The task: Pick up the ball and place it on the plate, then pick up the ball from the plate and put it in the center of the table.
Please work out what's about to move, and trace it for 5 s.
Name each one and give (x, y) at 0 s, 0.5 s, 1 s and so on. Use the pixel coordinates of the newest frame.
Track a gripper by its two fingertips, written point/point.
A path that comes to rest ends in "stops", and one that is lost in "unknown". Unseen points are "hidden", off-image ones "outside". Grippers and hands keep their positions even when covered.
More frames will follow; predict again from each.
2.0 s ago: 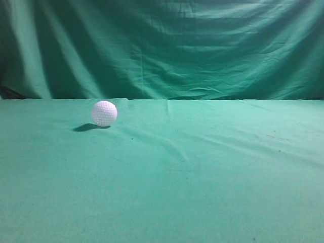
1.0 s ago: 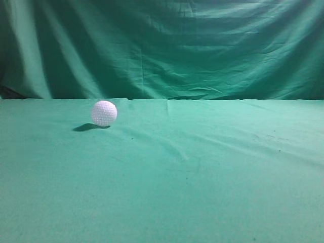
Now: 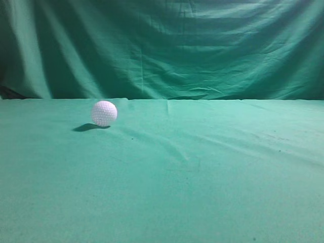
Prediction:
white dimpled ball: (104, 113) (104, 113) (104, 113) (104, 113) (104, 113) (104, 113) (97, 105) (71, 72) (5, 32) hidden hidden
left gripper: outside outside outside outside outside (85, 107)/(126, 109) (83, 113)/(117, 117) (61, 78)/(88, 81) (0, 36)/(22, 40) outside outside

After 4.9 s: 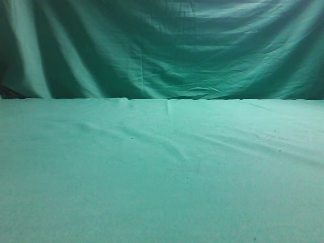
white dimpled ball: hidden hidden hidden (67, 131) (140, 135) (239, 137) (283, 138) (267, 137) (261, 136) stops
right gripper: outside outside outside outside outside outside outside outside outside (288, 98)/(322, 93) (237, 130)/(287, 123)

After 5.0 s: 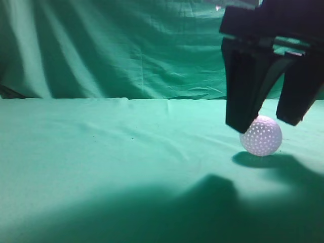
white dimpled ball: (261, 136) (258, 135) (220, 115) (153, 79) (123, 111) stops
right gripper: (237, 129)/(288, 121) (236, 146)/(277, 138) (200, 131)/(233, 125) (136, 91)/(164, 90) (108, 124)/(133, 121) (94, 108)/(138, 104) (119, 5)/(161, 0) outside outside outside outside

